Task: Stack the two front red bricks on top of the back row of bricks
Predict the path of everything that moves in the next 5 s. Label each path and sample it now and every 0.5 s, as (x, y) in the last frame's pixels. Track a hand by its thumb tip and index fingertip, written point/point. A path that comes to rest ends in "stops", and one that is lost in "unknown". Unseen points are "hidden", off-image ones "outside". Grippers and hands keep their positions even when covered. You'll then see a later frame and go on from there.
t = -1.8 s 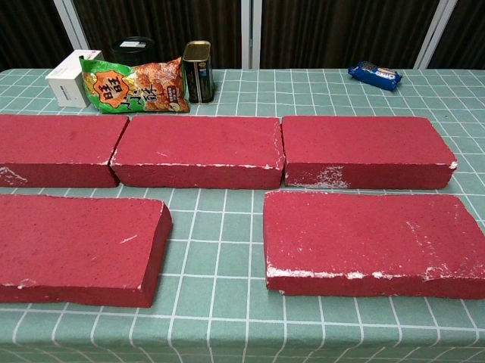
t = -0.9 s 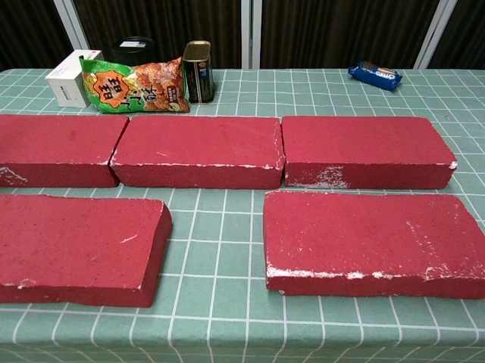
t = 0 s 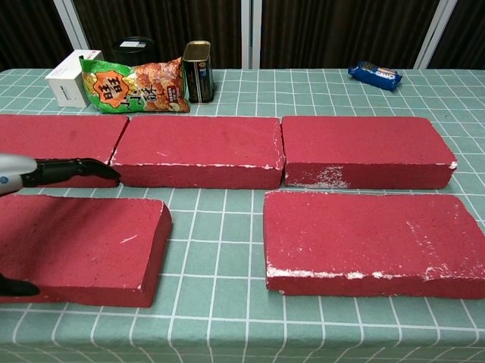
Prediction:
red brick: (76, 250) (75, 247) (74, 246) (73, 241) (77, 182) (86, 121) (97, 118) (99, 122) (97, 126) stops
left robot hand: (39, 290)/(120, 177) (53, 291)/(128, 184) (61, 292)/(131, 187) (58, 287)/(129, 183) (65, 224)/(131, 128) (89, 151)/(143, 72) (116, 141)/(162, 76) (119, 145)/(165, 82) (119, 149)/(165, 87) stops

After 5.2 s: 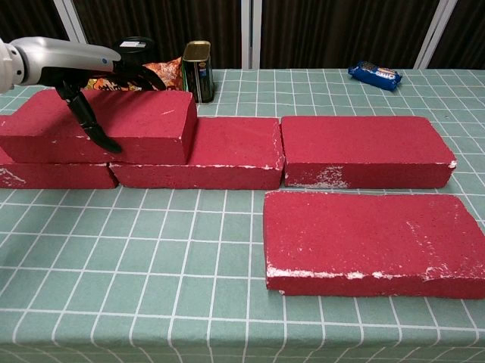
red brick with chipped white edge: (374, 244) (374, 244) (374, 244) (374, 244) (374, 244) (374, 244) (374, 244) (374, 244) (374, 243) (372, 240) (366, 205)
left robot hand: (121, 150)/(166, 88) (120, 151)/(166, 86) (117, 153)/(165, 84) (87, 128)/(136, 49) outside outside outside outside outside outside outside
right robot hand: outside outside outside outside outside (483, 234)/(430, 125) (442, 284)/(373, 167) (417, 295)/(352, 184) (405, 289)/(343, 184) (404, 286)/(345, 180) (397, 247)/(344, 143)

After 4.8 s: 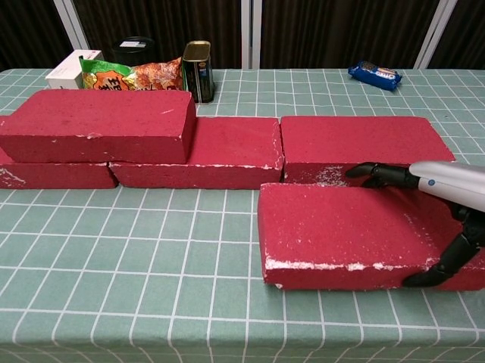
red brick with chipped white edge: (370, 237) (361, 157) (347, 95) (316, 104) (298, 113) (291, 121) (285, 124) (282, 125) (278, 126) (274, 126) (272, 127)
right robot hand: (402, 283)/(346, 174) (390, 194)/(341, 97) (372, 125)/(330, 40) (338, 132)/(295, 57) (320, 141)/(282, 65) (311, 148)/(275, 73) (304, 150)/(271, 77) (301, 152)/(269, 79) (296, 152)/(265, 79) (293, 153)/(262, 81) (291, 154)/(260, 83)

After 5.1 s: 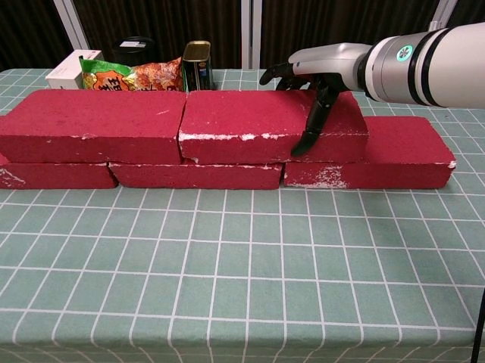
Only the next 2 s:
right robot hand: (291, 154)/(260, 83) (291, 155)/(259, 84) (292, 158)/(259, 87) (306, 136)/(272, 56) (408, 114)/(376, 16)

